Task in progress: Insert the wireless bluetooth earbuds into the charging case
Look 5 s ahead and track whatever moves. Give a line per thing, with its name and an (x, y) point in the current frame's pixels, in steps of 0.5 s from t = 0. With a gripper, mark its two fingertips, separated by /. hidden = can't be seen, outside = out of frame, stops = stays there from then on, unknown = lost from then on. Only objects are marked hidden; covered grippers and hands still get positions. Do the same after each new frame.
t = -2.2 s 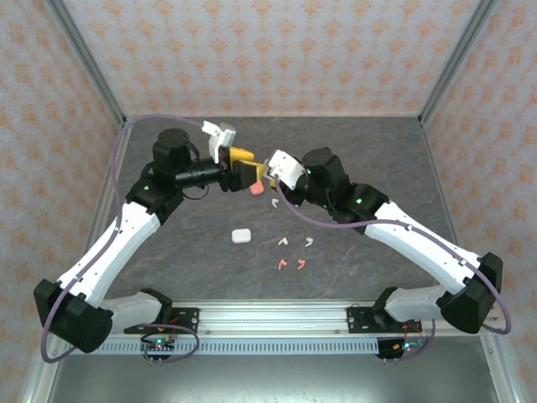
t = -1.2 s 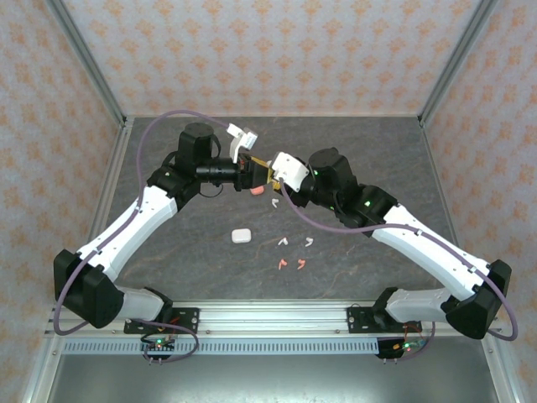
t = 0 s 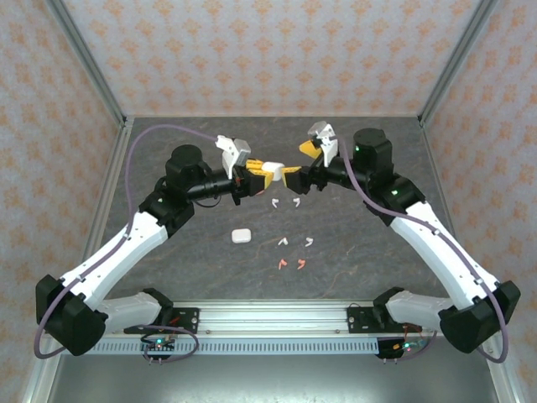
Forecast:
robot's left gripper: (270, 169)/(272, 173) (269, 166)/(272, 170) (271, 168)/(274, 173) (270, 173)/(273, 178) (267, 175)/(270, 180) (263, 172)/(267, 178) (260, 173)/(263, 178) stops
robot's right gripper: (282, 170)/(300, 149) (280, 160)/(298, 144) (281, 155)/(300, 140) (296, 153)/(317, 137) (300, 168)/(322, 157) (297, 183)/(315, 180) (286, 189)/(301, 187) (269, 194)/(280, 191) (265, 200)/(275, 196) (267, 201)/(276, 198) (271, 203)/(276, 201)

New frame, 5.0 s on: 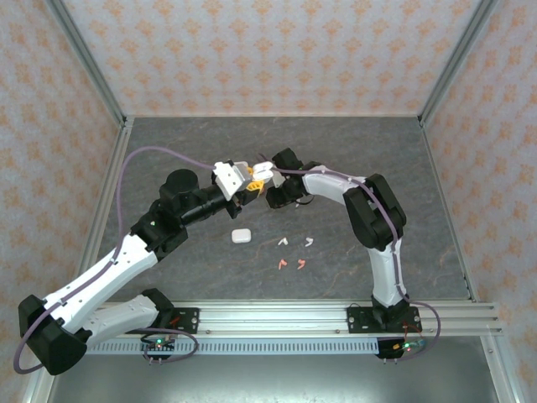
white earbud: hidden (281, 200) (298, 172) (279, 171) (270, 172) (268, 172) (268, 173) (266, 173) (264, 171) stops
robot's right gripper: (271, 203)/(276, 201) (281, 195)/(285, 193) (301, 168)/(305, 167) (282, 169)/(286, 166) (270, 169)/(274, 166) (270, 169)/(274, 165) (269, 168)/(277, 160) (277, 158)/(288, 150) (304, 160)/(318, 160) (298, 188)/(311, 189) (293, 191)/(303, 191)

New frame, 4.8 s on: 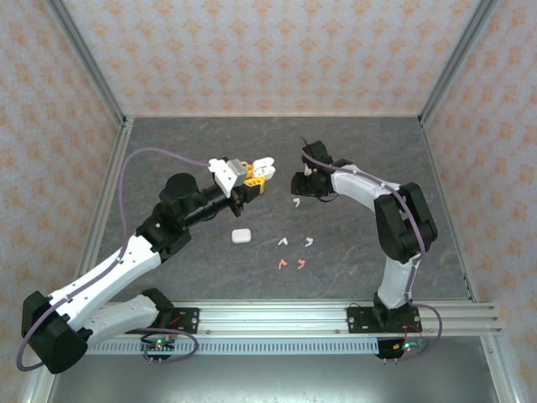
white charging case: (263, 169) (263, 170) (263, 170) (263, 170) (263, 170) (263, 170) (263, 170) (263, 166) (269, 162) (275, 162) (276, 161)
white earbud: (261, 170) (260, 171) (260, 171) (260, 171) (260, 171) (260, 171) (260, 171) (260, 167) (266, 164) (271, 163) (272, 162)
robot's left gripper: (260, 171)/(264, 176) (260, 172)/(263, 177) (259, 172)/(263, 177) (259, 172)/(263, 177) (259, 172)/(263, 176) (259, 172)/(263, 176) (259, 172)/(263, 176) (259, 170)/(263, 175) (266, 164)/(270, 168) (273, 164)/(276, 168) (275, 162)/(278, 166)
robot's right gripper: (296, 189)/(306, 190) (292, 197)/(301, 196) (292, 198)/(299, 198) (293, 198)/(299, 198) (293, 199)/(300, 198) (293, 200)/(301, 200) (294, 200)/(300, 200) (298, 188)/(304, 188) (313, 155)/(320, 154) (306, 141)/(311, 139) (289, 148)/(294, 145)

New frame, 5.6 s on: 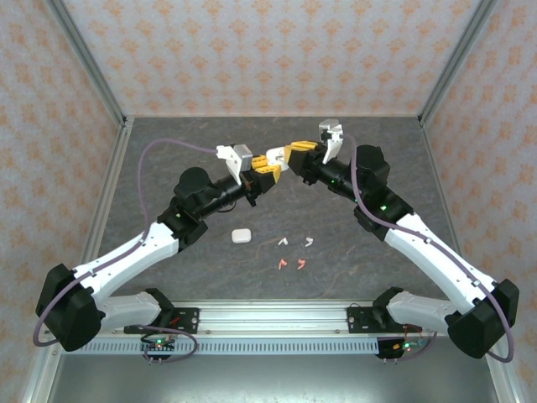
white charging case: (278, 160) (278, 160) (279, 160) (279, 159) (278, 158) (278, 156) (278, 155) (279, 158) (278, 158) (266, 154) (227, 149)
robot's left gripper: (276, 162)/(279, 165) (276, 163)/(280, 166) (277, 163)/(280, 167) (277, 162)/(280, 165) (277, 161)/(280, 165) (277, 159)/(280, 163) (277, 157)/(281, 161) (278, 158)/(282, 162) (277, 158)/(280, 162) (261, 153)/(265, 156) (220, 147)/(224, 148)
robot's right gripper: (287, 148)/(292, 146) (286, 153)/(291, 150) (282, 159)/(291, 154) (285, 146)/(300, 137) (283, 157)/(298, 147) (276, 163)/(284, 155) (279, 158)/(286, 147) (282, 155)/(292, 141) (286, 155)/(304, 145) (302, 158)/(330, 154) (334, 164)/(362, 169)

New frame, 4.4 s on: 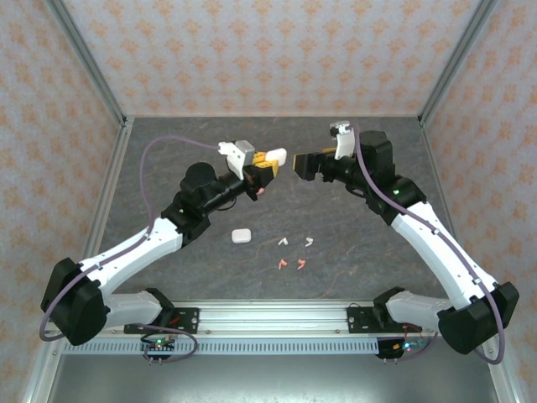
white charging case: (275, 157) (233, 148) (209, 156) (218, 172) stops
robot's left gripper: (272, 157)/(276, 160) (232, 146)/(236, 148) (204, 156)/(208, 156) (216, 171)/(220, 170) (219, 171)/(224, 170) (212, 170)/(221, 167) (190, 158)/(204, 155) (162, 161)/(184, 154) (160, 165)/(186, 157) (160, 167)/(186, 158) (166, 169)/(192, 161)
robot's right gripper: (296, 158)/(323, 152) (326, 160)/(355, 162) (339, 168)/(366, 175) (333, 173)/(359, 181) (331, 174)/(356, 182) (327, 182)/(354, 188) (287, 189)/(316, 187) (256, 194)/(280, 188) (248, 191)/(268, 185) (251, 193)/(265, 189) (258, 195)/(268, 191)

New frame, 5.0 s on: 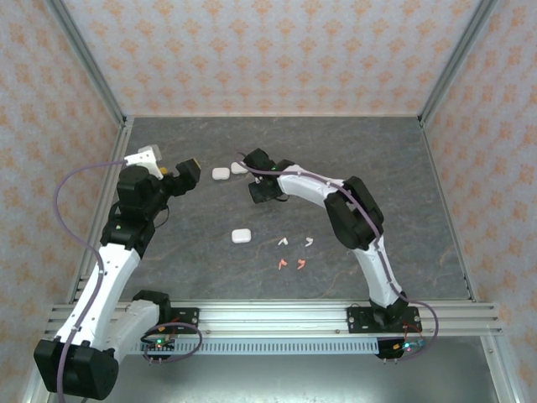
pink charging case: hidden (268, 172) (267, 164) (266, 165) (265, 166) (265, 166) (265, 162) (269, 160) (272, 159) (273, 158) (263, 165)
robot's left gripper: (166, 169)/(192, 161) (195, 157)/(216, 155) (236, 161)/(250, 163) (253, 166)/(263, 167) (265, 170)/(269, 170) (266, 170)/(268, 171) (260, 162)/(263, 163) (271, 159)/(274, 163) (273, 160)/(276, 163) (274, 162)/(277, 165) (267, 168)/(270, 172)
robot's right gripper: (258, 195)/(268, 191) (268, 182)/(278, 175) (270, 173)/(280, 163) (268, 175)/(276, 165) (266, 177)/(274, 166) (265, 180)/(277, 165) (292, 162)/(310, 147) (281, 156)/(295, 145) (279, 154)/(294, 144) (279, 145)/(295, 137) (293, 147)/(309, 141)

